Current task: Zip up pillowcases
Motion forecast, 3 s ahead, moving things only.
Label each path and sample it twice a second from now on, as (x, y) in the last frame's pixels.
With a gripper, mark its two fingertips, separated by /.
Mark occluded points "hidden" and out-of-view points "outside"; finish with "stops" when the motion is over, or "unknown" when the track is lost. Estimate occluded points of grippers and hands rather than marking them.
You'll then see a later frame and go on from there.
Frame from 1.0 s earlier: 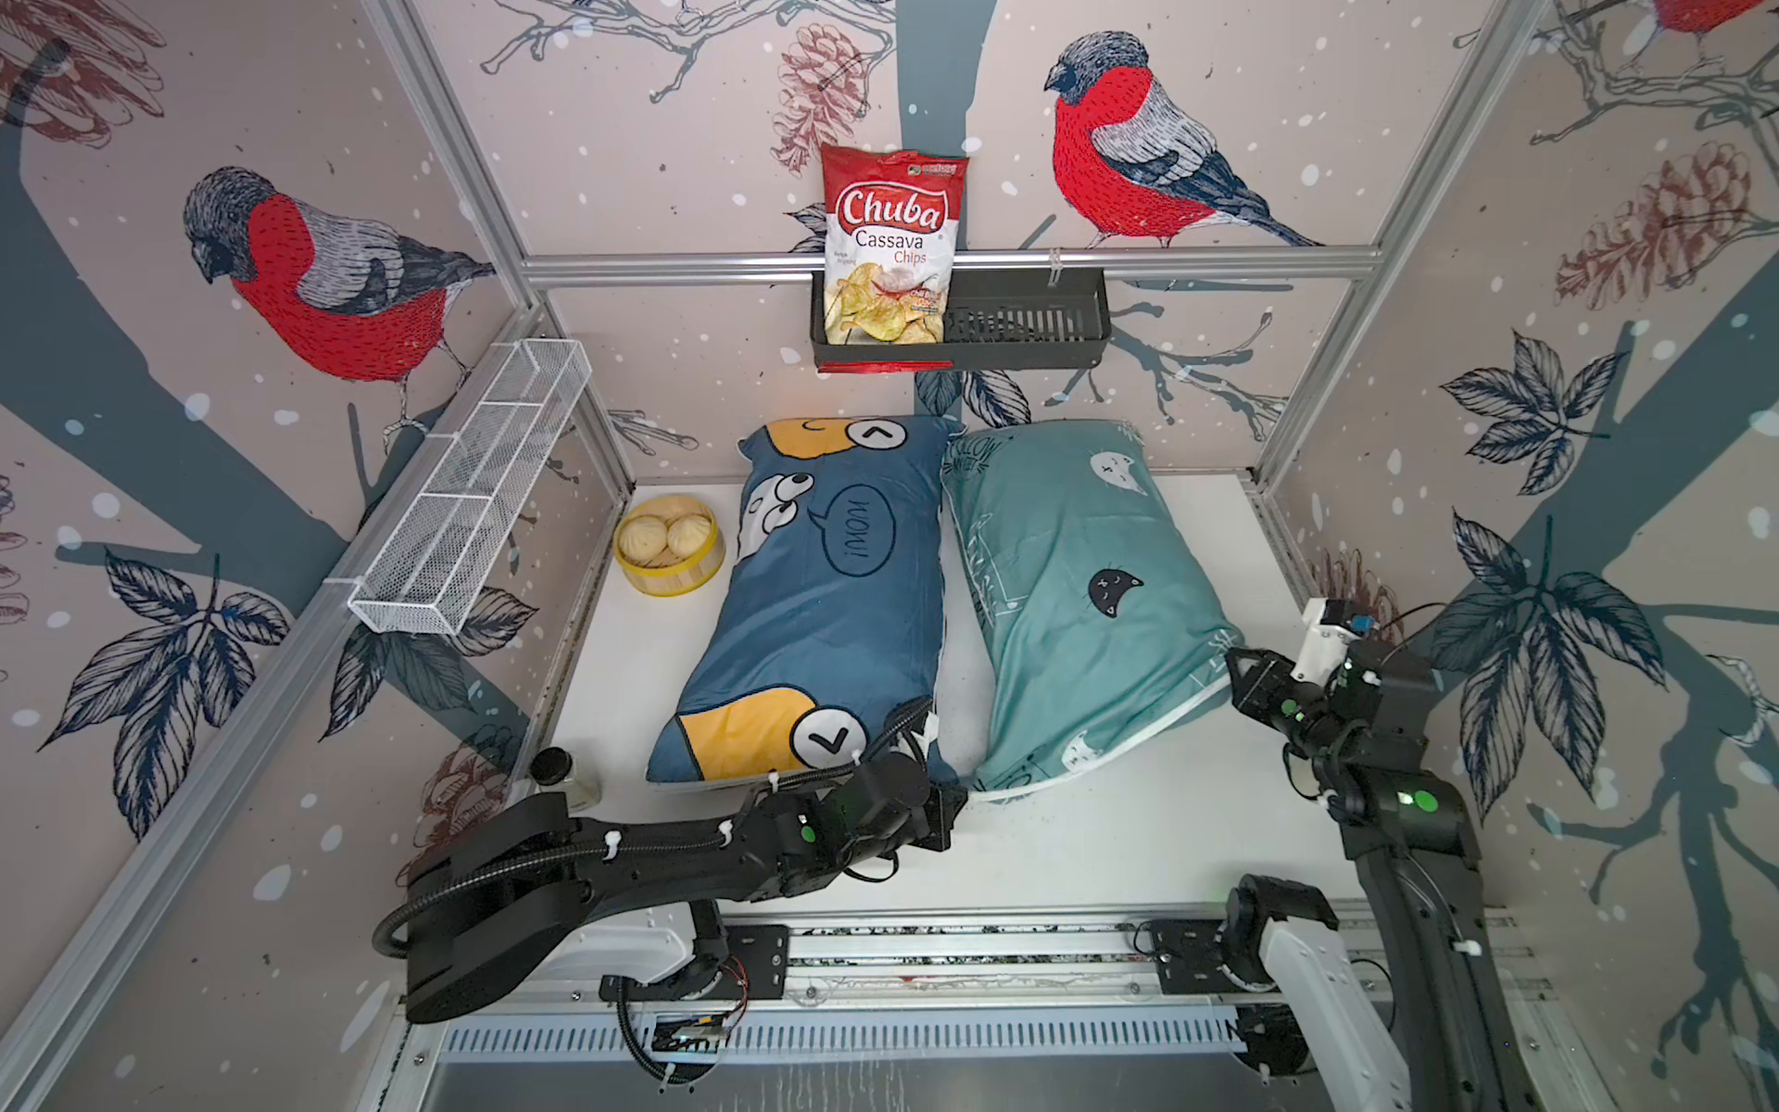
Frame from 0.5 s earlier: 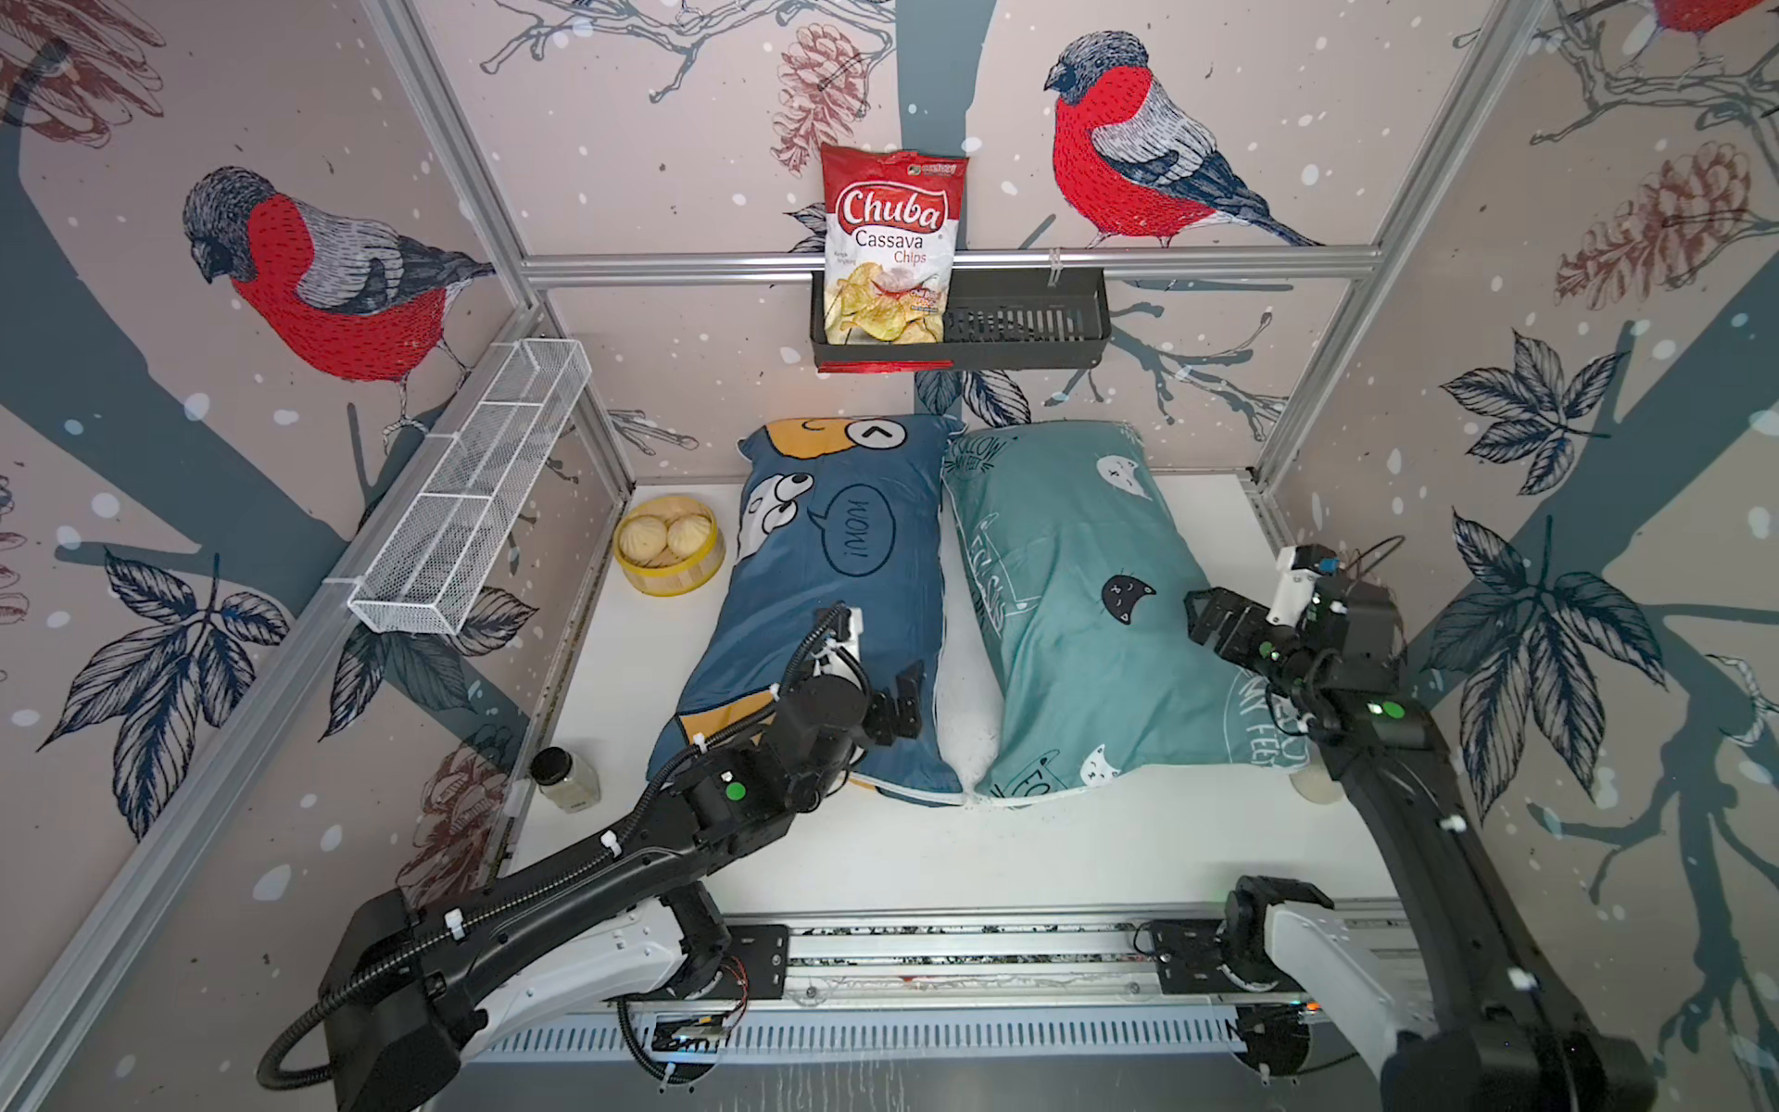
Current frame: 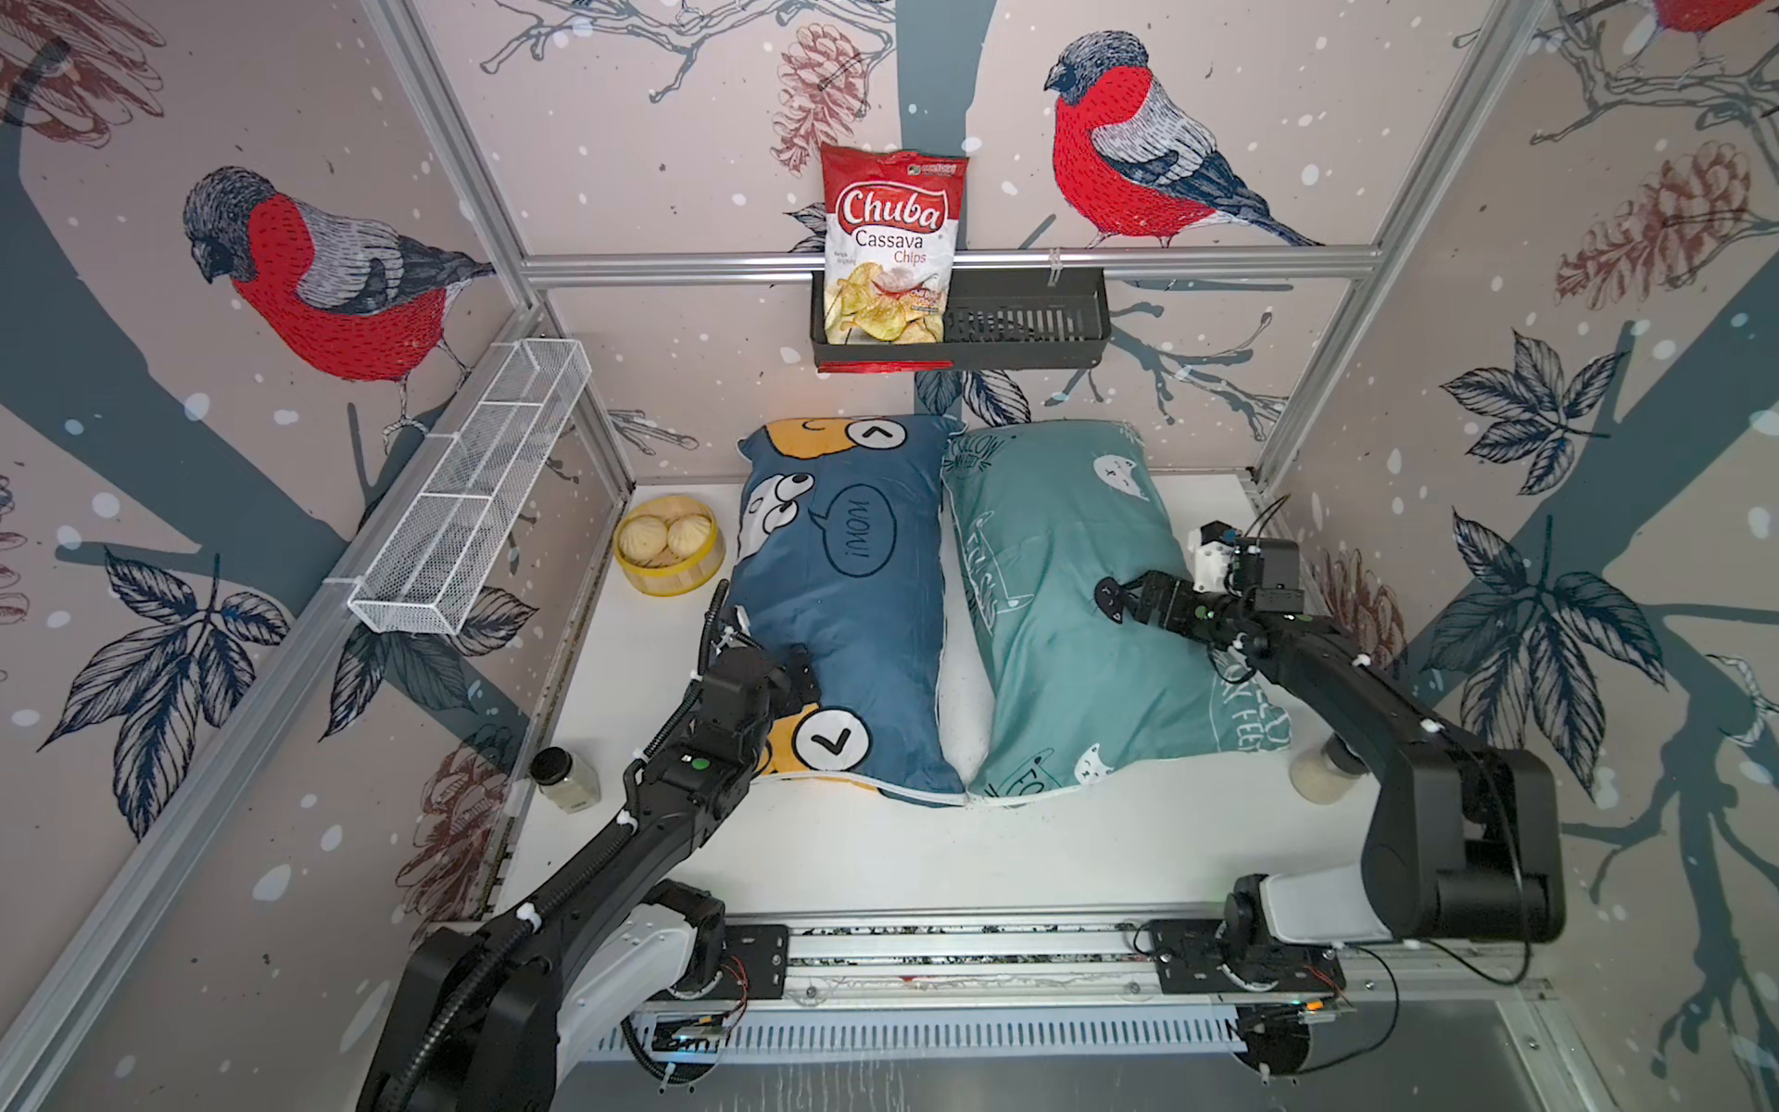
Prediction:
robot's left gripper: (735, 667)/(802, 650) (760, 632)/(828, 619) (663, 642)/(735, 618) (658, 653)/(725, 630) (664, 631)/(732, 614) stops
robot's right gripper: (1119, 592)/(1171, 609) (1107, 575)/(1160, 584) (1206, 614)/(1271, 646) (1188, 641)/(1253, 670) (1200, 618)/(1268, 645) stops

